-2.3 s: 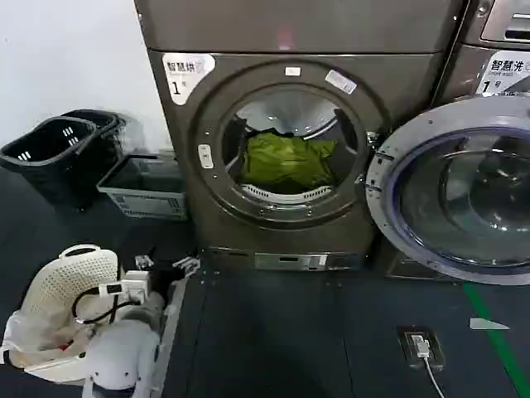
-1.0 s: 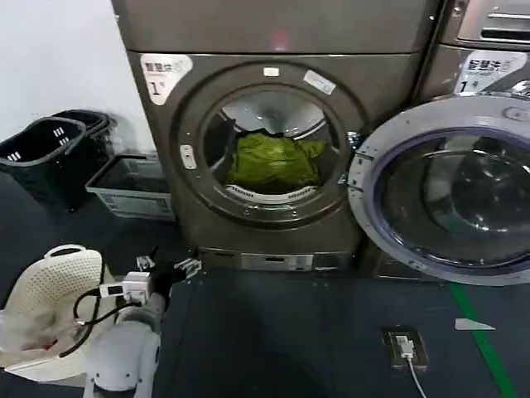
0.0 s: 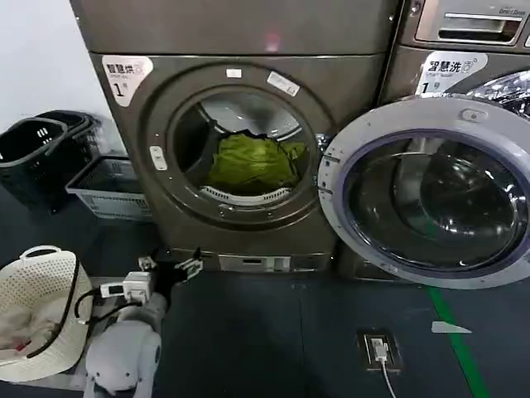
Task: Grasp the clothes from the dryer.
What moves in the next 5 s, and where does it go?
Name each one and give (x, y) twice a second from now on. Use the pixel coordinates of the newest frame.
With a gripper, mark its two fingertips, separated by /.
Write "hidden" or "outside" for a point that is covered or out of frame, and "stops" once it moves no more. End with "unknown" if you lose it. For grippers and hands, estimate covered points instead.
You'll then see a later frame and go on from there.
green garment: (253, 162) (242, 162) (237, 163) (237, 168) (237, 174) (236, 181) (235, 191) (233, 202) (229, 215) (227, 226) (225, 236)
robot's left gripper: (165, 249)/(196, 250) (167, 248)/(198, 249) (169, 247)/(200, 249) (171, 245)/(201, 248) (171, 246)/(202, 249) (176, 247)/(207, 250) (178, 247)/(208, 251) (177, 248)/(208, 251) (178, 249)/(209, 253) (182, 247)/(212, 250) (191, 223)/(219, 226)

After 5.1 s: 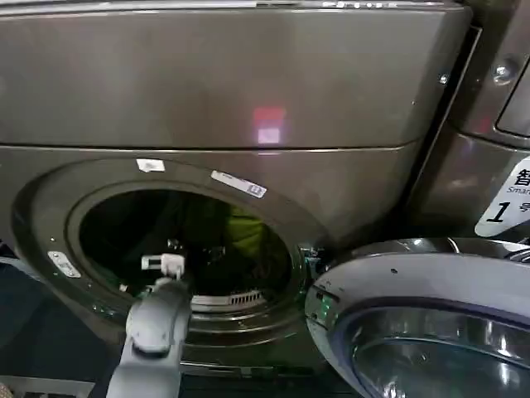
green garment: (225, 238) (225, 238) (225, 238) (225, 238) (225, 238) (226, 238) (226, 237) (227, 237) (225, 232) (222, 227) (222, 215)
robot's left gripper: (191, 214)/(218, 217) (198, 192)/(222, 197) (229, 189)/(239, 210) (228, 206)/(223, 229) (222, 218)/(216, 241) (232, 231)/(226, 254) (235, 246)/(231, 269) (235, 262)/(235, 262) (237, 261)/(237, 261) (250, 216)/(250, 216) (235, 158)/(235, 158)

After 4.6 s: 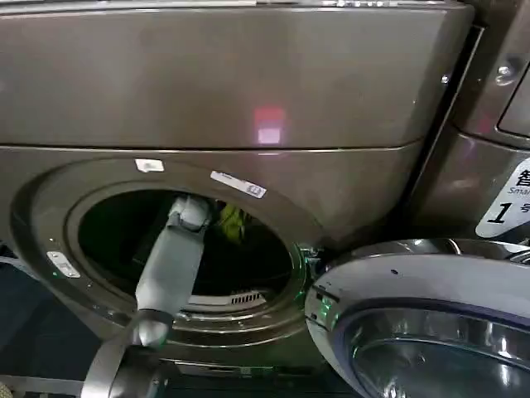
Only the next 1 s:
green garment: (221, 226) (222, 212) (224, 211)
robot's left gripper: (250, 203)/(250, 203) (229, 150)/(229, 150) (218, 139)/(218, 139)

